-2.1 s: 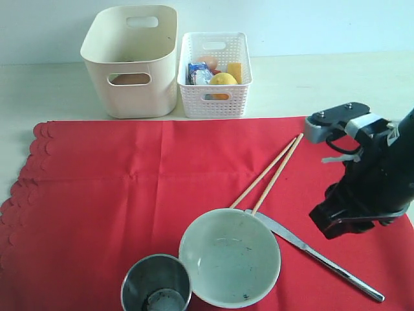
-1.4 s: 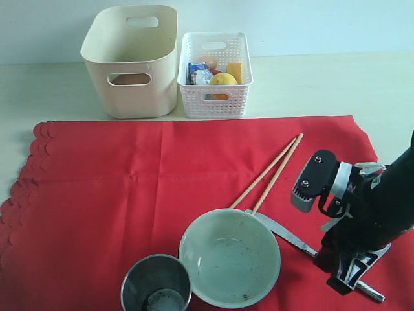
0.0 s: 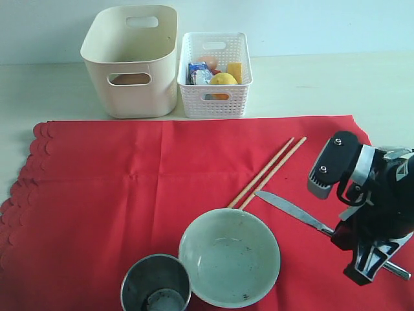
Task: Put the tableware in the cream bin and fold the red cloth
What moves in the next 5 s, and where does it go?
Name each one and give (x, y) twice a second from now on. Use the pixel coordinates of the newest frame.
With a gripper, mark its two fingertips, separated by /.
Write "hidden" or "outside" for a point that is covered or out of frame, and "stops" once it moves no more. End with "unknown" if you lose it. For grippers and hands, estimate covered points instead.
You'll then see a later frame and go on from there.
steel table knife: (332, 234) (270, 167) (207, 99) (166, 67) (140, 58) (132, 60) (136, 68) stops
robot's right gripper: (336, 240)/(339, 233) (328, 220)/(331, 213) (245, 108)/(249, 102) (107, 33)/(113, 30) (106, 8)/(112, 6) (107, 36)/(123, 30) (86, 14)/(104, 7) (123, 53)/(123, 53) (157, 46)/(157, 46) (229, 38)/(229, 38) (340, 77)/(340, 77)

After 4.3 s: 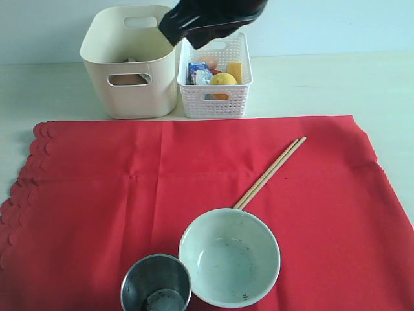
robot's left gripper: outside outside outside outside outside outside (5, 122)/(6, 122) (33, 169)/(53, 170) (56, 200)/(91, 205) (94, 227)/(121, 237) (122, 245)/(149, 270)
robot's right gripper: (191, 40)/(191, 40) (292, 52)/(292, 51) outside outside outside outside outside outside outside outside outside

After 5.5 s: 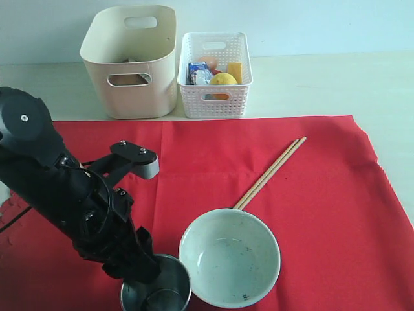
steel cup: (156, 286) (144, 265) (133, 245) (106, 125) (108, 35) (125, 29) (122, 52) (121, 65) stops
robot's left gripper: (136, 260)/(159, 282) (145, 278)/(147, 280) (136, 269)/(138, 272) (111, 130)/(113, 133) outside (117, 38)/(120, 38) (110, 46)/(133, 47) (104, 18)/(127, 16) (122, 75)/(143, 66) (111, 119)/(132, 111) (129, 167)/(150, 167)

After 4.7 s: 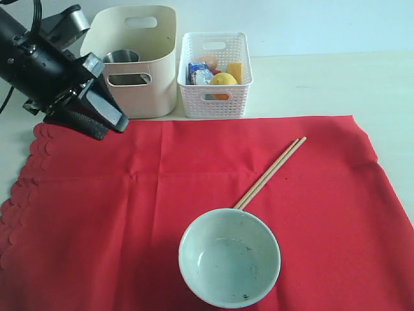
pale ceramic bowl: (230, 258) (230, 258) (230, 258) (229, 258) (225, 257) (216, 237) (193, 179) (136, 101) (130, 13) (132, 12) (137, 20)
robot's left gripper: (108, 140)/(129, 133) (154, 171)/(175, 177) (190, 209)/(216, 226) (196, 225)/(222, 243) (203, 237)/(210, 242) (205, 236)/(207, 237) (176, 162)/(178, 164) (118, 87)/(120, 88) outside outside (117, 27)/(119, 27)

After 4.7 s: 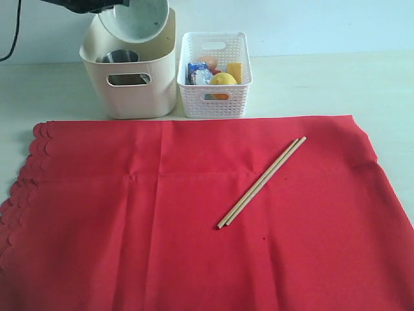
steel cup: (121, 65) (119, 65) (117, 65) (120, 68) (125, 73) (131, 78) (131, 78) (131, 78) (131, 78) hidden hidden
pale ceramic bowl: (133, 12) (139, 25) (146, 39) (145, 45) (140, 47) (135, 49) (135, 49) (135, 49) hidden (135, 49) (135, 49)
robot's left gripper: (111, 8)/(114, 8) (120, 36)/(122, 37) (97, 8)/(132, 15) outside (97, 20)/(131, 18) (170, 41)/(206, 44) (225, 76)/(265, 89) (244, 129)/(282, 149) (242, 154)/(276, 174) (248, 172)/(279, 197) (247, 178)/(269, 196)

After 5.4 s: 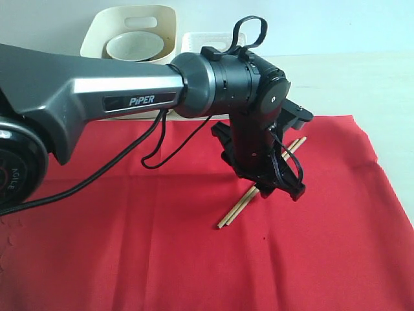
wooden chopstick: (258, 183) (259, 175) (260, 149) (262, 123) (215, 89) (150, 51) (85, 13) (92, 10) (121, 19) (131, 23) (133, 25)
wooden chopstick: (266, 181) (267, 172) (269, 146) (272, 120) (223, 86) (156, 48) (90, 11) (95, 7) (127, 16) (154, 31) (144, 60)
robot's left gripper: (245, 177)/(270, 197) (238, 187)/(262, 207) (243, 192)/(251, 199) (251, 148)/(259, 155) (209, 74)/(217, 82) (124, 5)/(134, 11) outside outside (123, 26)/(131, 26) (128, 48)/(135, 47) (130, 57)/(133, 57)

